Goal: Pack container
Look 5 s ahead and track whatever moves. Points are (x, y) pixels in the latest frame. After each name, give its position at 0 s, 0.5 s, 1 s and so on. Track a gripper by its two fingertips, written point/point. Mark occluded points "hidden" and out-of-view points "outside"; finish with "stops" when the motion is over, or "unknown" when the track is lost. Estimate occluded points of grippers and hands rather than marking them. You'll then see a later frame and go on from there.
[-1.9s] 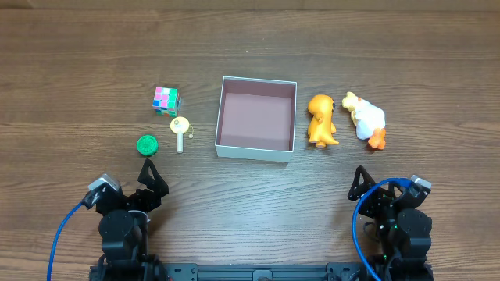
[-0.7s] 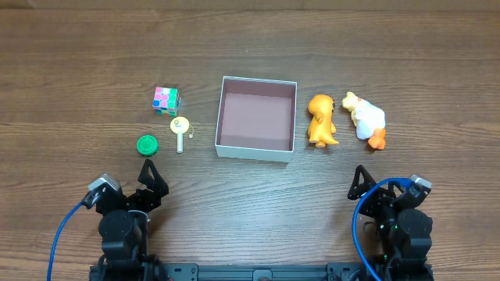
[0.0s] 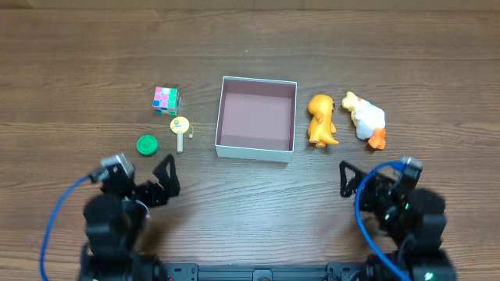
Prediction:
orange toy dinosaur: (322, 121) (322, 121) (322, 121) (321, 112) (318, 97) (303, 88) (246, 103) (237, 105) (237, 114) stops
robot's left gripper: (137, 167)/(171, 158) (122, 117)/(162, 105) (134, 126)/(171, 114) (142, 136)/(177, 124) stops
robot's right gripper: (342, 168)/(372, 176) (356, 110)/(397, 122) (317, 109)/(353, 115) (318, 122)/(337, 125) (331, 129)/(332, 129) (302, 88)/(303, 88) (251, 106)/(252, 106) (240, 105)/(245, 106) (237, 105)/(248, 107) (301, 88)/(325, 88) (371, 103)/(406, 111)

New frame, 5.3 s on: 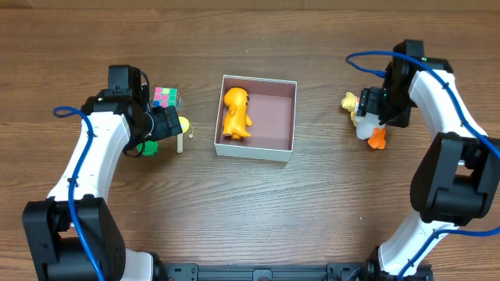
white plush duck: (366, 119) (324, 107) (288, 99) (276, 110) (269, 116) stops
multicolored puzzle cube: (166, 101) (166, 101) (166, 101) (166, 101) (166, 101) (166, 101) (166, 101) (166, 101) (166, 101) (167, 99) (178, 87)
robot's left gripper: (143, 139)/(178, 127) (143, 139)/(178, 127) (143, 139)/(178, 127) (143, 139)/(178, 127) (143, 139)/(178, 127) (143, 138)/(178, 126) (139, 118)/(175, 104) (140, 93)/(174, 85) (158, 101)/(188, 99) (160, 104)/(182, 103) (156, 78)/(177, 76)
robot's right gripper: (362, 118)/(390, 123) (365, 123)/(372, 124) (283, 110)/(284, 110) (282, 113)/(287, 115) (259, 107)/(286, 105) (374, 87)/(420, 104) (392, 114)/(428, 138) (390, 119)/(426, 143) stops

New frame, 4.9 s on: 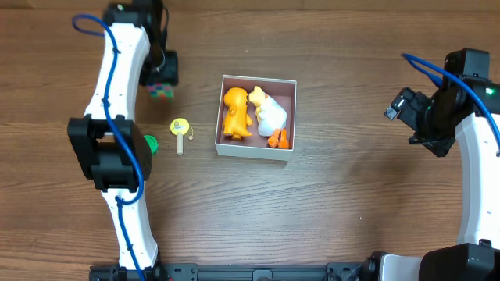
multicolored puzzle cube: (161, 86) (245, 93) (267, 123) (264, 131) (255, 134) (262, 138) stops
robot's left gripper: (155, 86)/(175, 85) (232, 87)/(254, 91) (264, 120)/(285, 124) (243, 127)/(263, 129) (228, 131)/(266, 134) (204, 95)/(222, 93) (153, 98)/(181, 93) (123, 142)/(162, 133) (130, 148)/(164, 140) (133, 138)/(167, 130) (133, 146)/(165, 138)

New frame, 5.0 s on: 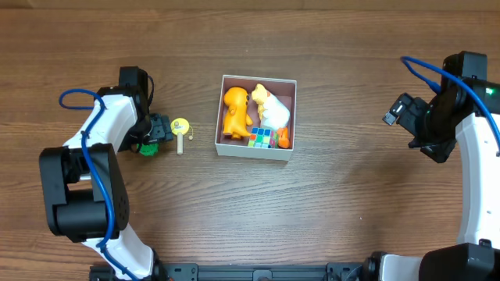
green round ridged toy: (147, 145) (147, 146) (149, 147) (151, 149) (152, 150) hidden hidden hidden (255, 119) stops
robot's left gripper: (133, 146)/(165, 138) (135, 149)/(165, 142) (139, 146)/(163, 141) (143, 149)/(162, 144) (144, 157)/(161, 153) (147, 119)/(164, 115) (251, 92)/(267, 99) (244, 117)/(266, 127) (209, 91)/(239, 102) (146, 130)/(189, 131) (155, 155)/(194, 152)

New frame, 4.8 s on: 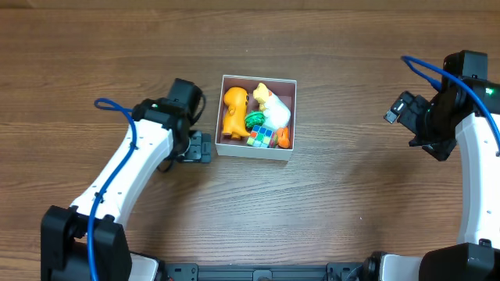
small yellow rattle drum: hidden (180, 132) (180, 132) (177, 131) (178, 126) (204, 108) (243, 100) (245, 112) stops
robot's left gripper: (163, 157)/(202, 156) (147, 156)/(184, 152) (165, 157)/(190, 151) (173, 151)/(179, 150) (175, 150)/(178, 150) (191, 119)/(194, 119) (238, 121)/(245, 123) (220, 116)/(235, 118) (96, 100)/(154, 95) (64, 113)/(128, 103) (65, 112)/(129, 102)
robot's right gripper: (390, 125)/(427, 148) (390, 125)/(427, 148) (390, 125)/(427, 148) (390, 125)/(427, 148) (390, 125)/(427, 148) (390, 125)/(427, 148) (390, 125)/(427, 148) (390, 125)/(427, 148) (390, 125)/(427, 148) (390, 124)/(428, 147) (381, 143)/(426, 158)

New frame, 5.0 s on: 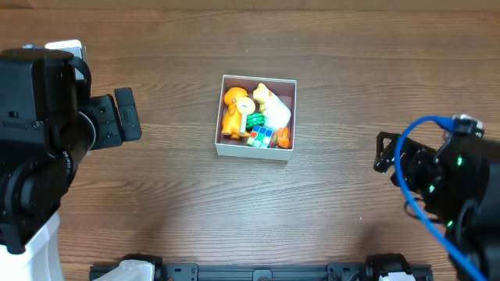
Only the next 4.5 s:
robot's left gripper: (65, 112)/(129, 102) (65, 112)/(129, 102) (66, 111)/(129, 102) (66, 111)/(129, 102) (66, 111)/(129, 102) (71, 106)/(132, 103) (117, 154)/(163, 153) (129, 167)/(171, 166) stops
robot's right gripper: (381, 143)/(426, 158) (356, 176)/(395, 179) (346, 177)/(383, 179) stops

